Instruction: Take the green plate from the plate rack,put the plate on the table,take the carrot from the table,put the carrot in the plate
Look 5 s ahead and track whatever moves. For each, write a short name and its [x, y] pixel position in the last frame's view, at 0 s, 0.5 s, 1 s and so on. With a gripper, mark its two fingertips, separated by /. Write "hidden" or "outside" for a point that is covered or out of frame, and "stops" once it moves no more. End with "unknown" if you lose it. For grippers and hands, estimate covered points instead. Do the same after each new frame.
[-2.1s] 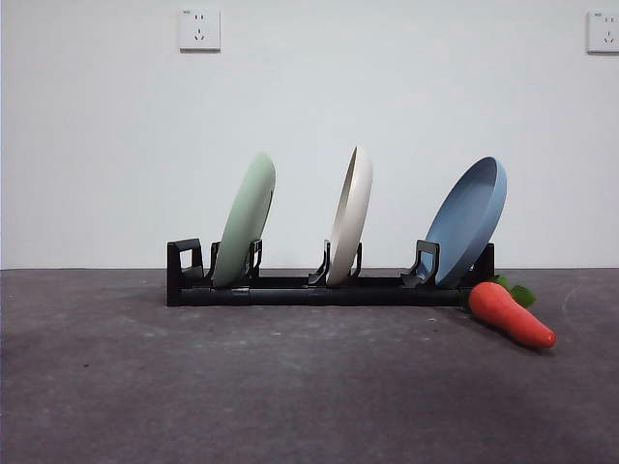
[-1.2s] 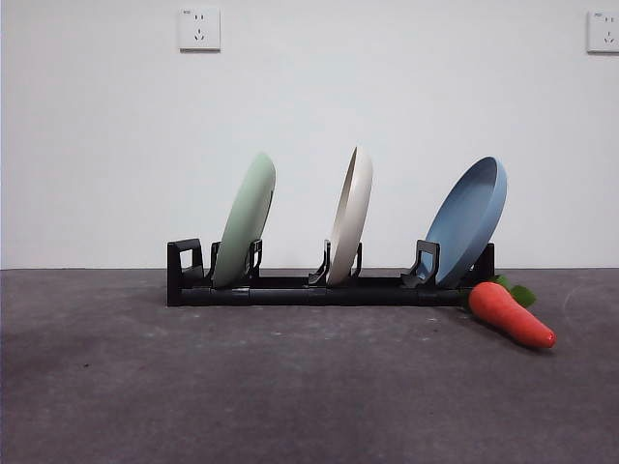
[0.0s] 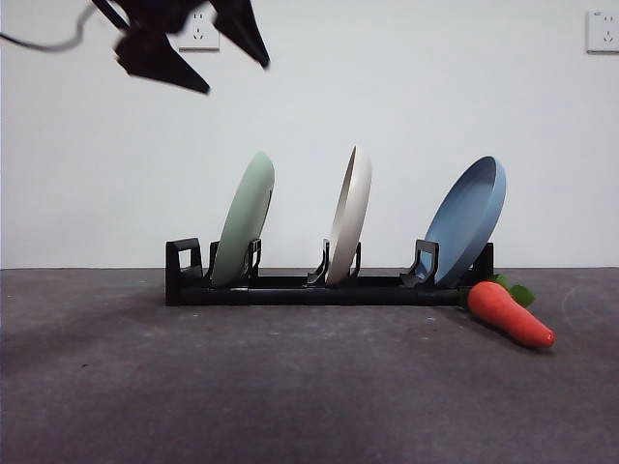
green plate: [245, 219] [245, 219] [245, 219] [246, 212] [246, 116] [246, 58] [315, 206] [329, 309] [334, 338] stops
left gripper: [209, 92]/[268, 68] [232, 188]/[288, 180] [253, 184]/[270, 186] [256, 173]/[273, 177] [252, 66]/[268, 69] [264, 9]/[275, 17] [338, 193]/[346, 206] [349, 315]/[358, 333] [331, 353]/[367, 409] outside outside

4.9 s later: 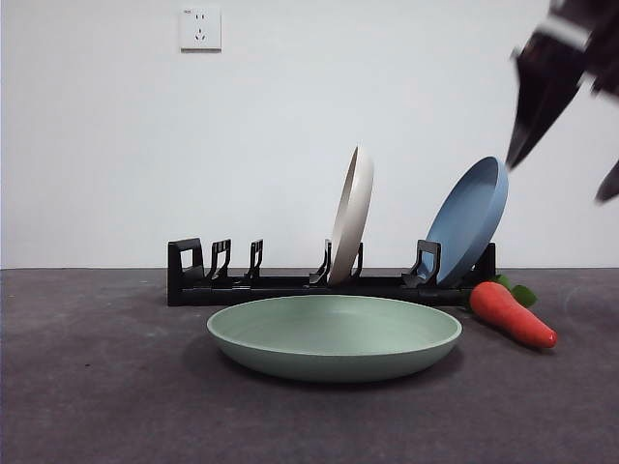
orange carrot with green leaves: [509, 312] [509, 312] [509, 312] [514, 313] [455, 294] [331, 310] [331, 321] stops
right gripper: [509, 168]/[598, 201] [455, 293]/[536, 297] [452, 304]/[529, 306] [472, 307]/[514, 301] [410, 286]/[454, 279] [287, 297]/[337, 293] [322, 260]/[386, 278] [442, 97]/[513, 155] [532, 22]/[568, 61] [553, 28]/[559, 39] [553, 28]/[558, 38]

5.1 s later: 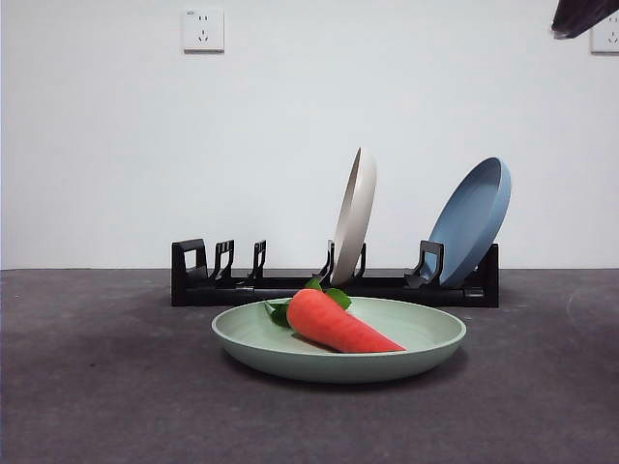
right gripper: [553, 28]/[558, 38] [554, 26]/[559, 36] [554, 25]/[559, 36] [554, 24]/[559, 35] [553, 20]/[558, 30] [550, 3]/[556, 9] outside outside outside outside outside

